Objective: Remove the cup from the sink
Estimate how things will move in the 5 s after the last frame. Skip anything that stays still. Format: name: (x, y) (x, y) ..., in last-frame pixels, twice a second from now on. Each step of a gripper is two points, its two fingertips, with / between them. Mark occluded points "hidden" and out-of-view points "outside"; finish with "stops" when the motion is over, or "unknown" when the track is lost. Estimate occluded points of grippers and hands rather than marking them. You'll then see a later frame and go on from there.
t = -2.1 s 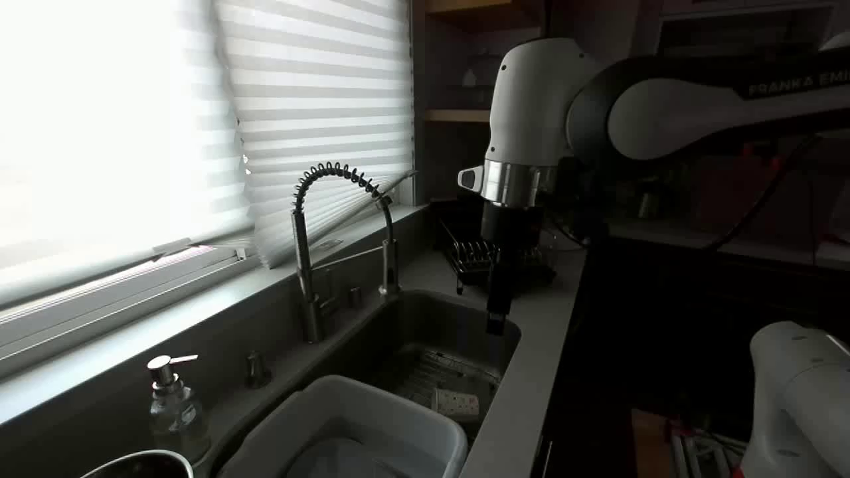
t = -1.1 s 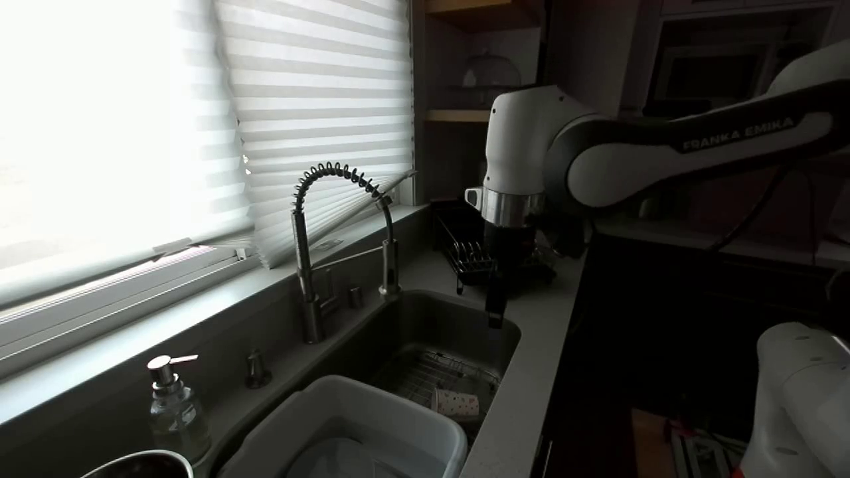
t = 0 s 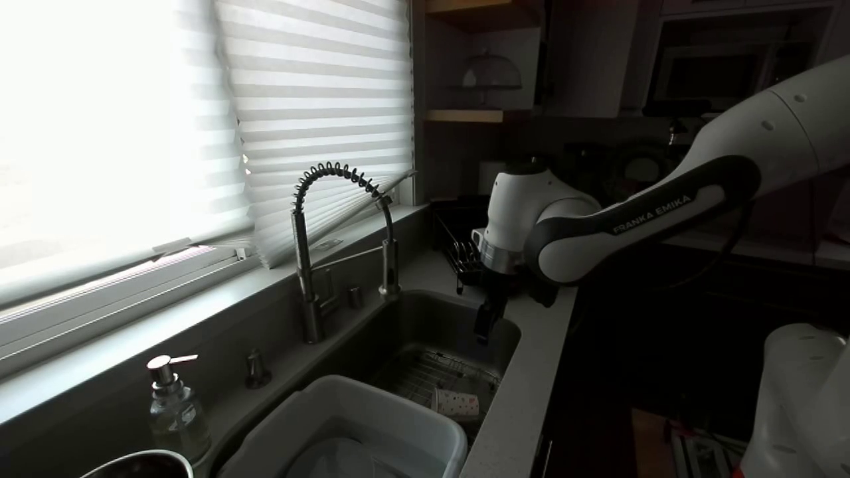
gripper: (497, 316)/(483, 342) (498, 326)/(483, 349) (488, 338)/(473, 359) (475, 352)/(457, 372) (462, 362)/(444, 381) (453, 369)/(434, 388) (448, 375)/(427, 395) (453, 377)/(435, 398) (453, 384)/(446, 392) (458, 376)/(458, 376) (445, 343)/(445, 343)

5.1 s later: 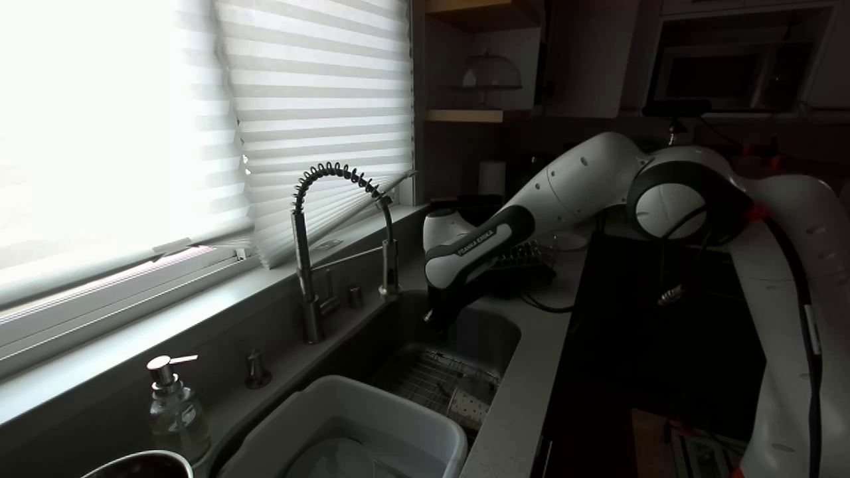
gripper: (444, 339)/(444, 339) (452, 342)/(443, 349) (458, 356)/(437, 372) (458, 356)/(437, 372) (463, 357)/(441, 374) (476, 362)/(455, 378) (468, 369)/(447, 386) (469, 379)/(449, 397) (471, 377)/(451, 396) (472, 377)/(452, 396) (474, 386)/(460, 401)

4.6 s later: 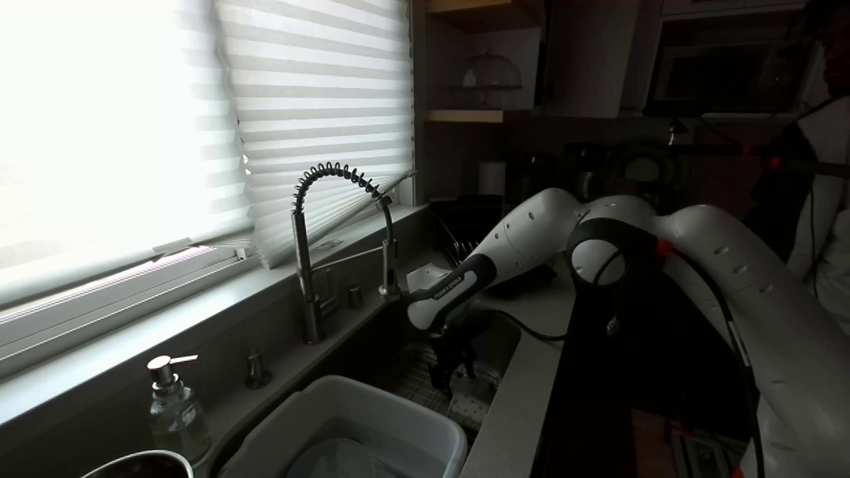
patterned paper cup: (469, 406) (471, 406) (466, 405) (444, 384) (422, 364) (427, 362) (433, 347) (449, 319) (479, 295) (509, 286) (529, 290)
gripper: (472, 378)/(452, 398) (474, 388)/(462, 400) (469, 388)/(468, 389) (450, 359)/(449, 360) (424, 343)/(423, 343) (430, 341)/(429, 342) (435, 332)/(433, 332) (454, 299)/(452, 300) (485, 275)/(484, 276) (523, 270)/(522, 270) (545, 278)/(544, 278)

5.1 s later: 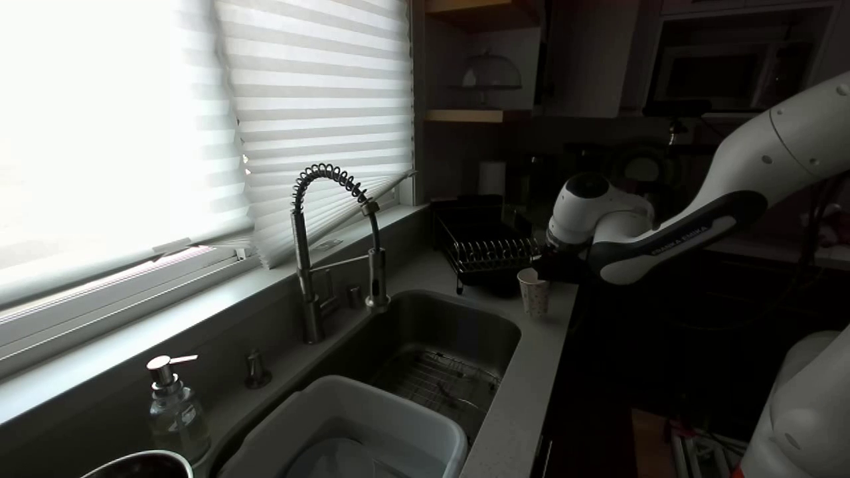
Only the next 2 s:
gripper: (548, 280)/(547, 280) (553, 281)/(544, 280) (560, 276)/(532, 271) (558, 262)/(524, 261) (559, 248)/(526, 257)

